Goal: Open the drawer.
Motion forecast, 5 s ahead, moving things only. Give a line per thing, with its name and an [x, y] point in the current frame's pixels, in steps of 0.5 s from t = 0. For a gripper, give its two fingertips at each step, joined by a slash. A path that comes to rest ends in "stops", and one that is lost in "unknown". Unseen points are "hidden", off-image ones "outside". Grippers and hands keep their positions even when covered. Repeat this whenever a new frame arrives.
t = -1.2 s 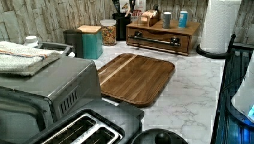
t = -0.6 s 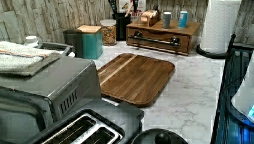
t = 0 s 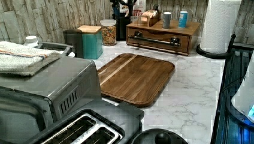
wooden drawer with metal handle: [160, 39] [160, 39] [160, 39] [160, 39] [160, 39] [160, 39] [160, 39] [159, 39] [157, 41] [152, 45] [149, 48]
black robot gripper: [117, 17]/[131, 15] [130, 25]/[141, 22] [143, 32]/[152, 28] [146, 35]/[154, 31] [144, 39]/[151, 34] [143, 48]/[150, 42] [144, 53]/[150, 47] [143, 52]/[149, 47] [139, 54]/[145, 49] [130, 61]/[138, 55] [126, 66]/[134, 59]

